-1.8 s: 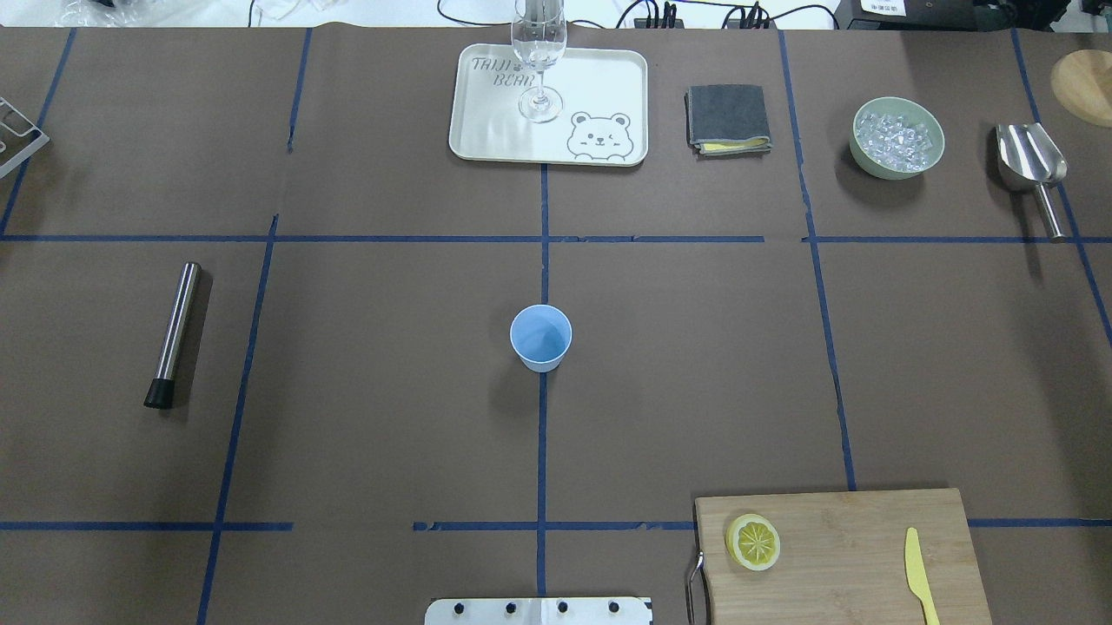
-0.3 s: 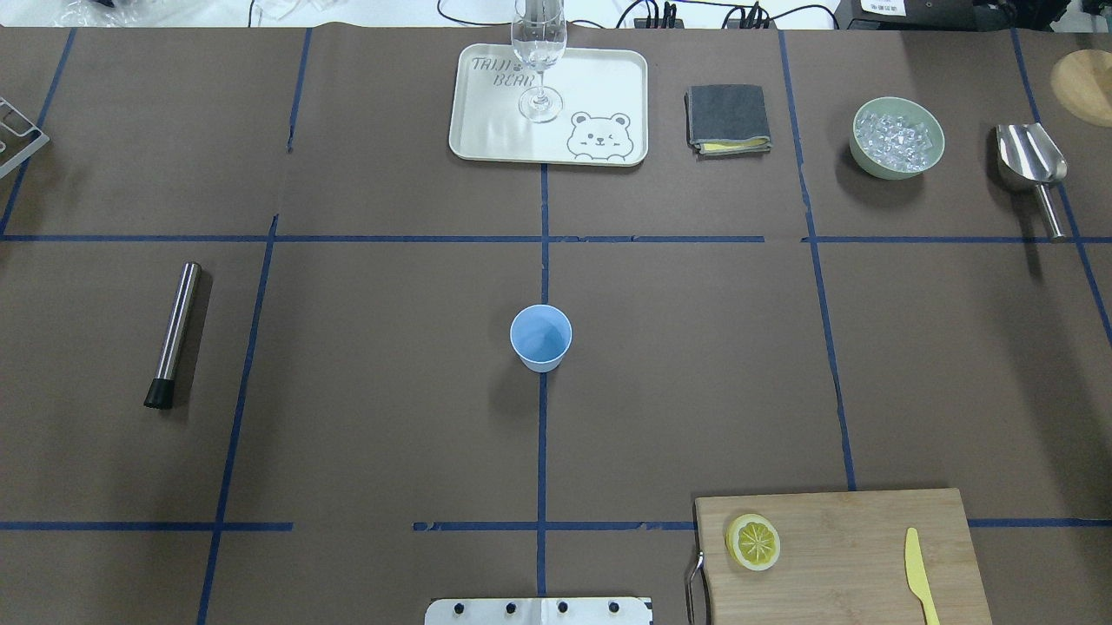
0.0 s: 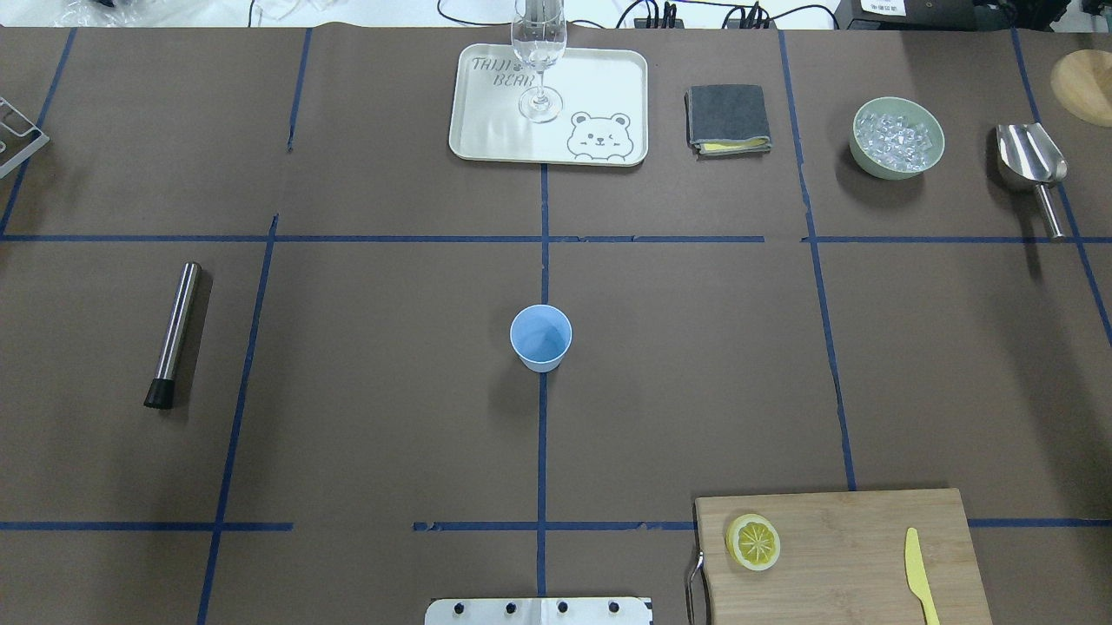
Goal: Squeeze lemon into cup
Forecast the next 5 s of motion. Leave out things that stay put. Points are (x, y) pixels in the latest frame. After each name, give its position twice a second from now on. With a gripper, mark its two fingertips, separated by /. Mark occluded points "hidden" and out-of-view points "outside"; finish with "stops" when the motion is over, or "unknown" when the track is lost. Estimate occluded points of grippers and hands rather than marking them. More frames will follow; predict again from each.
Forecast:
robot's right gripper: outside outside (1109, 259)/outside (964, 308)/(1032, 290) (826, 409)/(898, 400) (762, 500)/(836, 492) (736, 547)/(808, 533) (725, 552)/(794, 538) stops

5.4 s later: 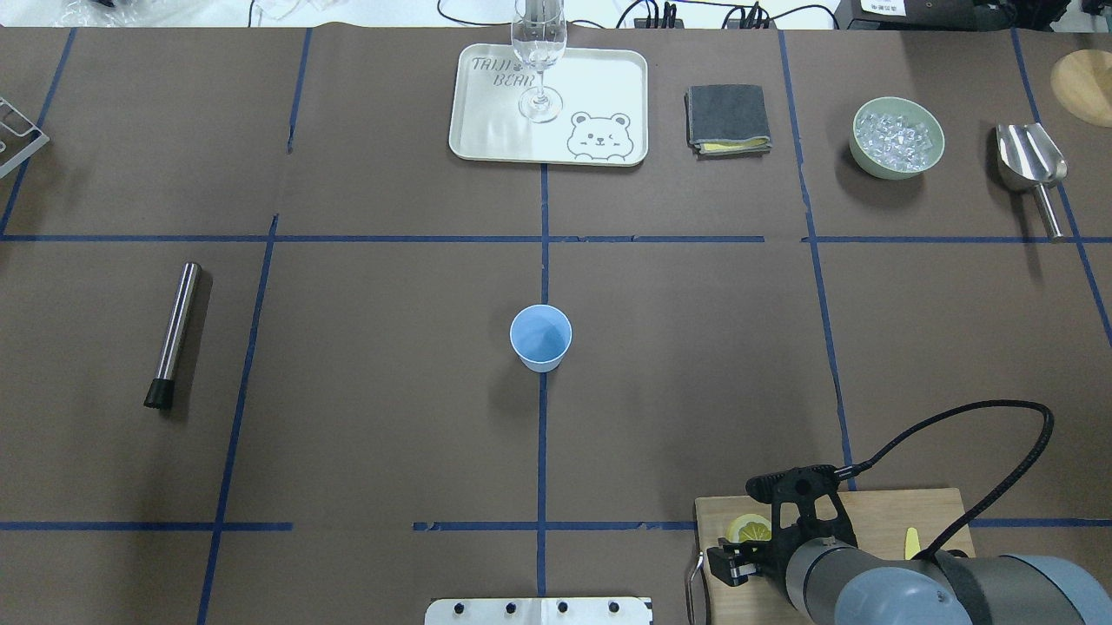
lemon slice: (754, 542) (753, 539) (753, 536) (752, 533) (752, 529) (727, 507) (652, 435) (567, 351) (537, 317) (545, 333) (549, 337)
robot's right gripper: (725, 547)/(792, 534) (720, 547)/(784, 534) (725, 538)/(775, 529) (731, 533)/(776, 525) (730, 529)/(776, 520) (714, 511)/(763, 505) (632, 449)/(685, 446) (548, 348)/(598, 349) (510, 300)/(557, 302) (536, 312)/(555, 313) (532, 318)/(554, 319)

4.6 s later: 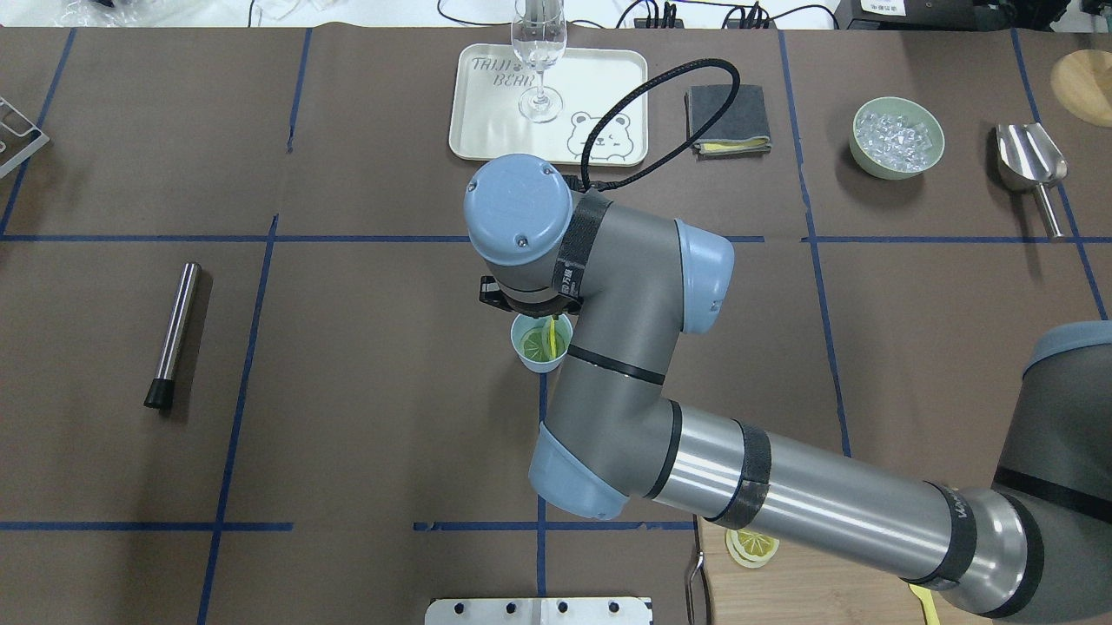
steel muddler with black tip: (172, 335) (172, 335) (172, 335) (172, 335) (172, 335) (172, 335) (172, 335) (172, 335) (172, 335) (175, 334) (201, 310)
robot's left gripper: outside outside outside outside outside/(9, 227) (28, 233)/(90, 240) (98, 262)/(154, 264) (141, 280)/(191, 280) (162, 294)/(205, 295) (176, 305)/(205, 306) (198, 292)/(216, 295)
robot's right gripper: (538, 313)/(555, 314) (530, 318)/(554, 319) (545, 281)/(617, 276) (754, 214)/(819, 189) (1023, 247)/(1083, 213) outside outside outside outside outside outside

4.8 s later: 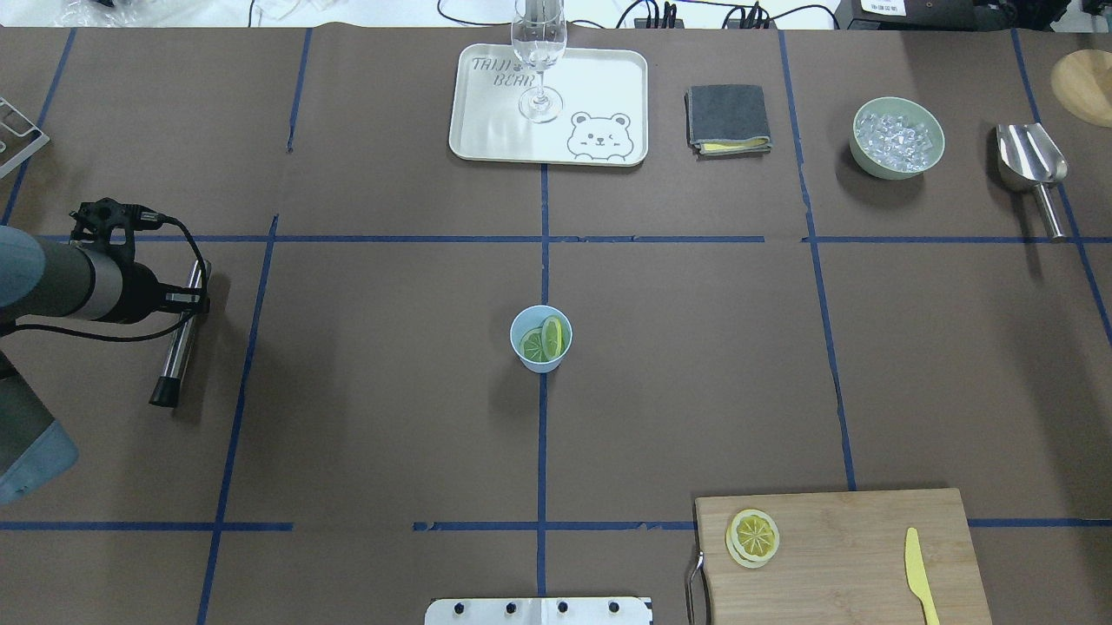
steel muddler with black tip: (181, 333) (242, 264) (304, 195) (364, 163) (453, 174) (504, 205) (517, 246) (527, 277) (532, 290) (538, 302) (548, 302)
robot's left gripper: (185, 303)/(208, 305) (243, 230)/(260, 238) (326, 148)/(342, 161) (393, 124)/(405, 144) (486, 137)/(498, 159) (522, 178)/(535, 199) (530, 227)/(544, 247) (538, 238)/(552, 257) (548, 248)/(562, 266) (547, 274)/(561, 291) (557, 282)/(572, 299)

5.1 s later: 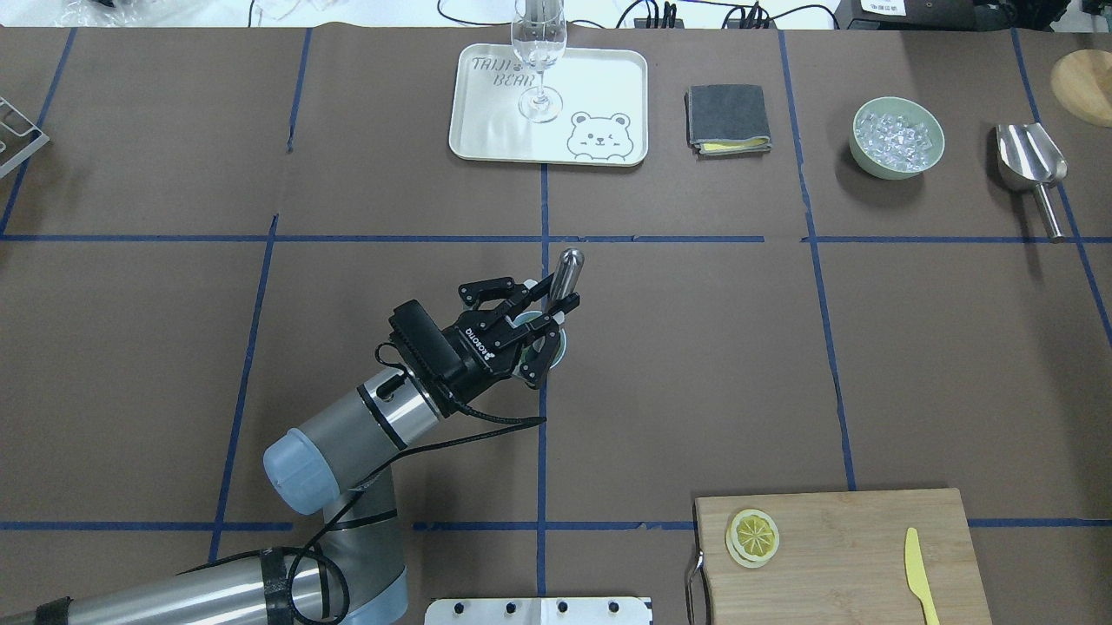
steel muddler with black tip: (551, 302) (538, 261) (524, 220) (455, 186) (263, 195) (190, 238) (205, 274) (214, 305) (219, 315) stops
robot's left gripper: (561, 278)/(576, 295) (573, 228)/(590, 248) (593, 170)/(610, 191) (475, 151)/(493, 164) (268, 161)/(291, 166) (185, 205)/(209, 207) (207, 250)/(228, 251) (217, 278)/(237, 280) (216, 283)/(240, 287) (196, 277)/(260, 289) (139, 243)/(208, 256)

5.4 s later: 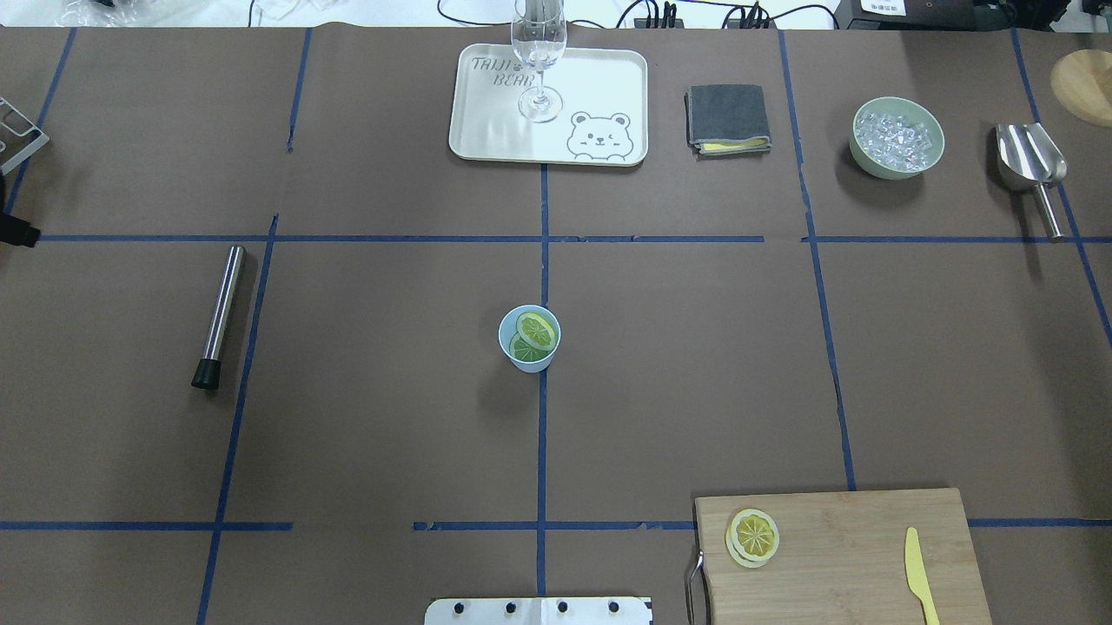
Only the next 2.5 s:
robot's left gripper: outside/(39, 235) outside outside outside outside outside

